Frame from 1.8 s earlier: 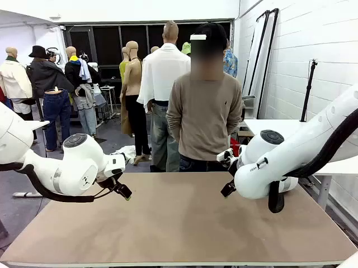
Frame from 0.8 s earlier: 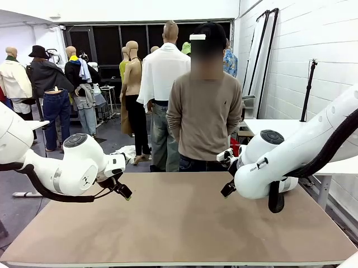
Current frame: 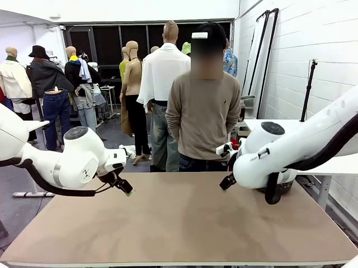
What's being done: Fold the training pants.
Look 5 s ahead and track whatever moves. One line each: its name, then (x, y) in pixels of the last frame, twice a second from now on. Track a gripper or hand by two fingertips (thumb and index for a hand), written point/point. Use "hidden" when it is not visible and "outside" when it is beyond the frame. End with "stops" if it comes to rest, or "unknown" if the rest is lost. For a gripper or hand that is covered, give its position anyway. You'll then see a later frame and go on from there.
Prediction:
grey training pants: hidden (273, 167) (273, 167) (273, 167) (273, 167) (273, 167) (273, 167) (273, 167) (273, 166) (274, 149) (272, 114)
hand on the left: outside outside outside (176, 170)/(173, 175) (176, 170)/(172, 175) (175, 170)/(171, 175) (174, 170)/(171, 175) (174, 170)/(171, 175) (175, 170)/(172, 175) (176, 169)/(173, 174) (203, 122)/(204, 128)
hand on the right: outside outside outside (228, 167)/(230, 171) (226, 167)/(229, 171) (226, 167)/(229, 171) (234, 145)/(238, 150) (255, 142)/(261, 146) (268, 149)/(274, 154) (277, 111)/(283, 114) (278, 38)/(285, 42)
robot's left gripper: (129, 195)/(115, 186) (128, 178)/(114, 169) (127, 167)/(112, 157) (126, 164)/(112, 154) (125, 166)/(115, 155) (120, 172)/(115, 159) stops
robot's right gripper: (238, 182)/(223, 191) (241, 164)/(227, 172) (242, 150)/(229, 159) (241, 147)/(229, 157) (239, 143)/(231, 155) (236, 144)/(232, 158) stops

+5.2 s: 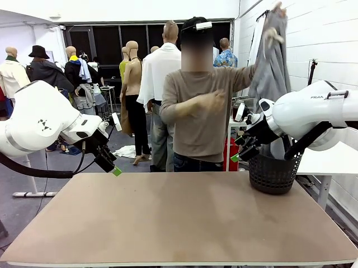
grey training pants: (271, 98) (268, 81) (219, 64) (180, 84) (185, 92) (190, 101) (189, 142) (194, 128) (197, 126) (191, 126) (190, 127)
hand on the left: (222, 91)/(225, 97) (256, 20)/(259, 18) outside (162, 2)/(167, 1) (161, 18)/(163, 20) (159, 34)/(160, 39) (166, 95)/(167, 103) (162, 80)/(162, 88) (162, 71)/(169, 70) (158, 65)/(159, 71) (153, 75)/(152, 83)
hand on the right: (276, 8)/(282, 11) outside outside outside outside outside (222, 88)/(218, 94) (230, 79)/(223, 87) (225, 74)/(219, 78) (225, 79)/(222, 84) (229, 82)/(226, 88)

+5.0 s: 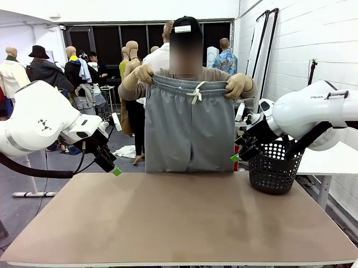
grey training pants: (190, 127) (191, 130) (191, 137) (192, 135) (198, 131) (193, 128) (186, 123) (179, 117) (172, 112) (172, 118) (171, 133)
hand on the left: (153, 75)/(152, 83) (153, 81)/(151, 88) (185, 92)/(178, 104) (192, 85)/(187, 98) (183, 97)/(185, 105) (182, 84)/(193, 82) (182, 69)/(191, 68) (181, 56)/(185, 58) (180, 43)/(180, 48) (180, 57)/(178, 65) (179, 85)/(178, 93)
hand on the right: (229, 82)/(226, 88) (223, 83)/(218, 85) (199, 90)/(195, 97) (200, 89)/(198, 94) (210, 85)/(207, 90) (200, 77)/(197, 82) (197, 101)/(195, 105) (197, 132)/(197, 136) (196, 163)/(198, 168) (198, 169)/(201, 175) (221, 169)/(226, 171)

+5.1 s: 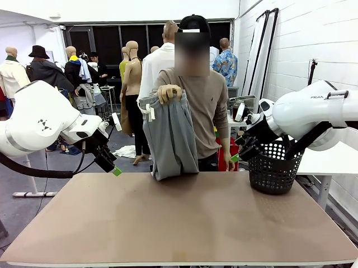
grey training pants: (171, 136) (174, 135) (179, 138) (184, 142) (186, 144) (186, 146) stops
hand on the left: (179, 91)/(178, 99) (186, 93)/(185, 103) (191, 91)/(191, 100) (196, 89)/(196, 97) (198, 90)/(199, 98) (199, 93)/(199, 103) (199, 96)/(199, 106) stops
robot's left gripper: (119, 173)/(115, 160) (119, 173)/(115, 160) (119, 173)/(115, 160) (119, 173)/(115, 160) (119, 173)/(115, 160) (119, 173)/(115, 160) (119, 173)/(115, 159) (123, 166)/(121, 152) (130, 167)/(132, 152) stops
robot's right gripper: (236, 145)/(232, 159) (236, 145)/(232, 159) (236, 145)/(232, 159) (236, 145)/(232, 159) (236, 145)/(232, 159) (236, 145)/(232, 159) (236, 144)/(233, 158) (234, 137)/(231, 152) (230, 135)/(230, 150) stops

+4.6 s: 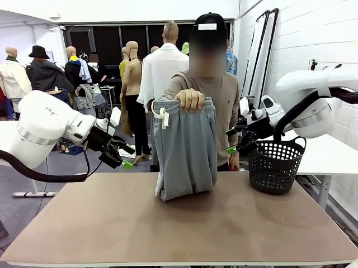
robot's left gripper: (131, 167)/(134, 152) (132, 165)/(135, 150) (139, 160)/(141, 144) (146, 151)/(149, 135) (151, 150)/(154, 134) (151, 149)/(153, 134) (153, 140)/(153, 125) (157, 137)/(156, 123) (162, 140)/(162, 126) (164, 137)/(164, 124) (166, 133)/(166, 120)
robot's right gripper: (227, 135)/(227, 151) (227, 135)/(227, 150) (224, 129)/(223, 143) (218, 126)/(219, 140) (219, 126)/(221, 139) (218, 126)/(220, 139) (215, 124)/(218, 137) (212, 119)/(214, 132) (210, 119)/(212, 132) (208, 117)/(210, 129) (205, 116)/(208, 129)

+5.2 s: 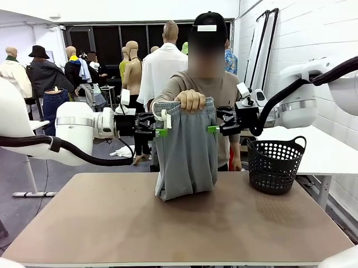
hand on the left: (202, 98)/(201, 109) (203, 98)/(202, 109) (202, 98)/(201, 109) (201, 98)/(200, 108) (200, 98)/(199, 108) (199, 97)/(199, 106) (198, 97)/(201, 101) outside outside outside outside
hand on the right: (234, 168)/(238, 171) (234, 168)/(238, 171) (234, 168)/(237, 171) (233, 168)/(237, 171) (233, 168)/(236, 171) (233, 168)/(236, 171) (232, 168)/(235, 172) (225, 170)/(227, 175) (217, 172)/(219, 177) (213, 173)/(214, 179) outside
robot's left gripper: (168, 133)/(167, 120) (169, 132)/(169, 119) (173, 130)/(172, 122) (174, 126)/(174, 123) stops
robot's right gripper: (205, 116)/(208, 129) (203, 118)/(206, 128) (201, 119)/(203, 125) (199, 123)/(200, 124) stops

